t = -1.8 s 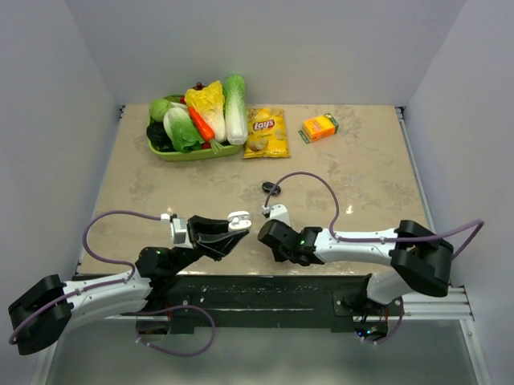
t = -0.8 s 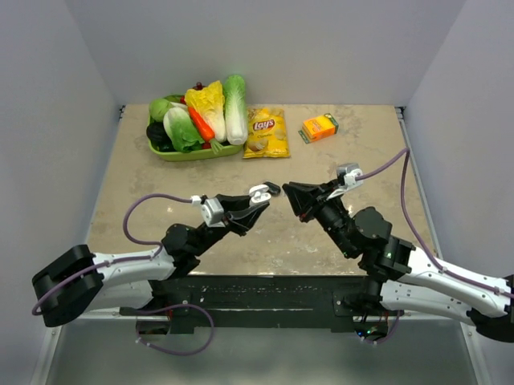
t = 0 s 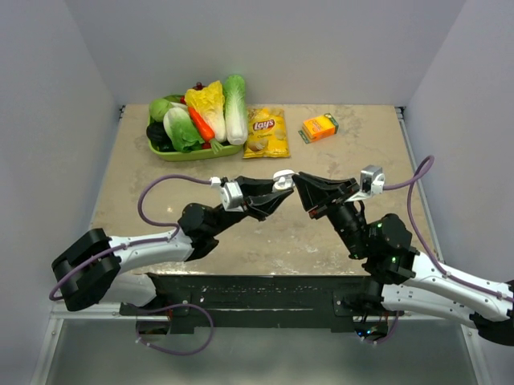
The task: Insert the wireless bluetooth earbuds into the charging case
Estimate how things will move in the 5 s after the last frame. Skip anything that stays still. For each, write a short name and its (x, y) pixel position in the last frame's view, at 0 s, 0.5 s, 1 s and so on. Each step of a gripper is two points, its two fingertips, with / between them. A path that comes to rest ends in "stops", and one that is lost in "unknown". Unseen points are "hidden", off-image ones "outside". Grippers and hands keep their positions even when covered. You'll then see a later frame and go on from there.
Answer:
white charging case: (283, 180) (287, 173) (288, 169) (289, 170) (289, 170) (290, 171) (289, 171) (289, 170) (287, 172) (282, 174) (279, 176)
white earbud: hidden (305, 165) (307, 164) (302, 165) (302, 165) (303, 165) (302, 166) (300, 168) (298, 171) (293, 173) (291, 175)
robot's left gripper: (288, 180)/(293, 188) (291, 175)/(295, 183) (293, 170)/(297, 178) (294, 171)/(298, 179) (294, 171)/(298, 179) (294, 171)/(298, 179) (294, 171)/(298, 179) (294, 171)/(298, 179) (291, 173)/(295, 181) (286, 177)/(290, 185) (284, 177)/(288, 185)
robot's right gripper: (295, 174)/(298, 172) (301, 167)/(304, 165) (303, 164)/(307, 163) (300, 164)/(303, 163) (300, 164)/(304, 163) (303, 164)/(306, 163) (296, 170)/(303, 167) (287, 172)/(308, 163) (307, 156)/(327, 154) (298, 168)/(320, 164) (298, 170)/(320, 167)

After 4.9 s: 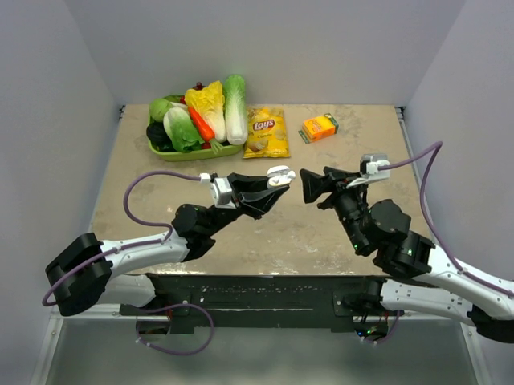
white charging case: (279, 176) (278, 174) (277, 174) (276, 173) (276, 174) (276, 176) (275, 177) (275, 177) (273, 175) (262, 164) (255, 158)
white earbud: (291, 175) (289, 174) (288, 173) (288, 171) (287, 171) (286, 173) (286, 173) (286, 174) (284, 172) (272, 162) (265, 158)
robot's left gripper: (284, 177)/(288, 185) (283, 176)/(287, 184) (281, 174)/(285, 182) (280, 173)/(285, 181) (280, 175)/(284, 183) (281, 178)/(286, 186) (281, 177)/(286, 185) (281, 177)/(285, 186) (280, 177)/(285, 185) (276, 173)/(280, 180) (264, 163)/(264, 169)
robot's right gripper: (300, 169)/(322, 166) (292, 174)/(314, 170) (293, 173)/(314, 169) (284, 176)/(305, 171) (303, 167)/(325, 164) (292, 171)/(315, 168) (286, 174)/(308, 169) (299, 166)/(322, 163) (291, 172)/(314, 168) (291, 174)/(312, 166) (291, 179)/(313, 169)

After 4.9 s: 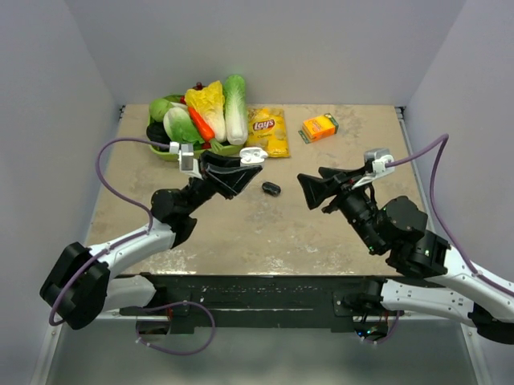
white charging case: (253, 156) (259, 165) (266, 175) (266, 176) (267, 176) (267, 176) (263, 179) (256, 186) (242, 200) (214, 198) (187, 189)
white earbud: (263, 155) (270, 167) (276, 179) (276, 179) hidden hidden hidden (250, 282) (241, 284) stops
robot's left gripper: (258, 160)/(261, 166) (268, 173)/(268, 179) (269, 180)/(270, 186) (271, 181)/(271, 188) (271, 182)/(271, 188) (272, 182)/(273, 188) (272, 182)/(272, 189) (260, 187)/(263, 192) (248, 204)/(251, 209) (210, 195)/(215, 201) (191, 186)/(197, 191)
robot's right gripper: (298, 174)/(317, 167) (277, 178)/(298, 168) (259, 186)/(282, 178) (257, 186)/(280, 179) (257, 187)/(279, 179) (256, 186)/(277, 178) (257, 185)/(279, 178) (298, 167)/(322, 166) (294, 203)/(319, 200) (258, 251)/(276, 245) (234, 276)/(252, 272)

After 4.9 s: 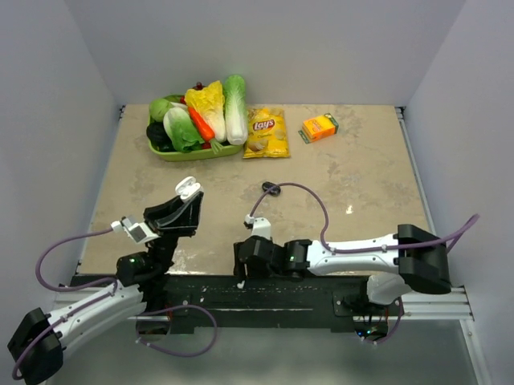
white charging case: (188, 188) (183, 189) (178, 189) (174, 189) (172, 190) (172, 190) (174, 190) (179, 189) stops
robot's left gripper: (195, 186)/(201, 191) (177, 187)/(183, 192) (181, 186)/(187, 191) (182, 186)/(187, 191) (180, 187)/(185, 191) (179, 187)/(184, 191) (181, 187)/(186, 191) (186, 186)/(192, 190) stops
robot's right gripper: (235, 272)/(253, 268) (227, 287)/(246, 284) (231, 281)/(250, 279) (232, 280)/(248, 279) (234, 282)/(246, 280) (241, 284)/(245, 283) (250, 284)/(251, 284) (236, 280)/(247, 277) (241, 279)/(254, 276) (238, 281)/(251, 278) (241, 284)/(252, 281)

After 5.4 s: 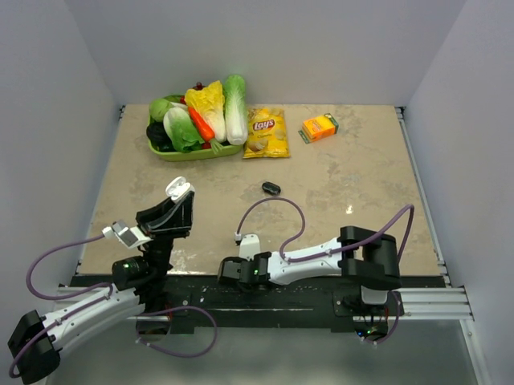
white charging case: (179, 188) (187, 188) (201, 190) (193, 191) (197, 191) (204, 192) (206, 193) (208, 193) stops
robot's left gripper: (186, 186)/(192, 190) (193, 186)/(199, 190) (209, 189)/(214, 193) (199, 189)/(204, 193) (202, 190)/(206, 195) (212, 192)/(216, 196) (214, 193)/(218, 197) stops
robot's right gripper: (245, 283)/(249, 282) (257, 246)/(262, 245) (271, 228)/(275, 226) (264, 229)/(277, 217) (282, 224)/(290, 222) (293, 222)/(293, 222) (290, 215)/(290, 215) (294, 219)/(296, 219) (299, 211)/(301, 211) (295, 201)/(307, 202) (286, 202)/(298, 200)

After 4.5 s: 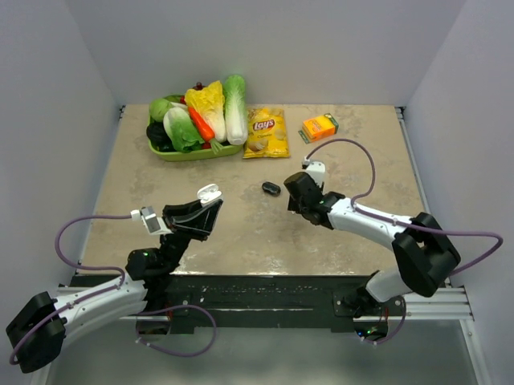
white charging case: (210, 194) (211, 194) (212, 195) (213, 195) (214, 195) (217, 195) (220, 197) (220, 196) (220, 196) (223, 197) (218, 196)
robot's left gripper: (217, 194)/(221, 199) (217, 194)/(221, 198) (219, 194)/(223, 199) (221, 195)/(225, 200) (221, 195)/(225, 200) (223, 196)/(227, 201) (227, 198)/(232, 202) (226, 197)/(230, 202) (226, 197)/(231, 201) (229, 199)/(234, 202) (225, 197)/(229, 201)
robot's right gripper: (295, 201)/(307, 202) (286, 202)/(298, 199) (285, 205)/(296, 202) (286, 206)/(295, 203) (283, 206)/(292, 204) (281, 209)/(290, 206) (282, 210)/(289, 208) (286, 212)/(287, 212) (283, 205)/(284, 205) (291, 210)/(292, 210) (286, 208)/(297, 210)

